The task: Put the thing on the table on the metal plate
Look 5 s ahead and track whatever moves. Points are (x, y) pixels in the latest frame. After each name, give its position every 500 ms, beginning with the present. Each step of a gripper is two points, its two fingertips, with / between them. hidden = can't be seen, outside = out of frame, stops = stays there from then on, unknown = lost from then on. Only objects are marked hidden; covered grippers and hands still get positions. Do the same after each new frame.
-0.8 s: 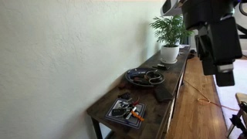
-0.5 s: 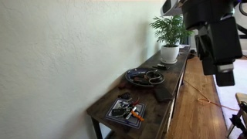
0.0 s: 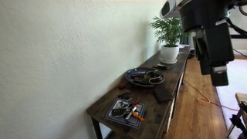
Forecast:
gripper: (207, 75)/(219, 86) (182, 72)/(187, 82) (161, 73)/(164, 82) (158, 72)/(160, 82) (147, 72)/(151, 82) (136, 73)/(140, 82) (135, 74)/(139, 84) (134, 76)/(137, 86) (127, 80)/(130, 90) (123, 84)/(126, 93) (122, 87)/(125, 96)

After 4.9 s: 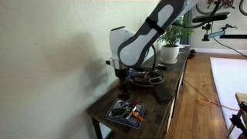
small black and red gadget: (124, 96) (124, 95) (123, 90) (123, 81) (128, 73) (136, 69) (139, 70) (142, 72) (140, 74) (136, 77) (136, 77)
gripper: (122, 86)/(125, 96) (123, 90)/(124, 96) (123, 91)/(124, 96) (121, 83)/(122, 87) (127, 70)/(128, 74) (139, 67)/(139, 71) (144, 69)/(145, 73) (142, 70)/(143, 73) (141, 74)/(141, 78) (136, 74)/(137, 79) (135, 67)/(136, 76)

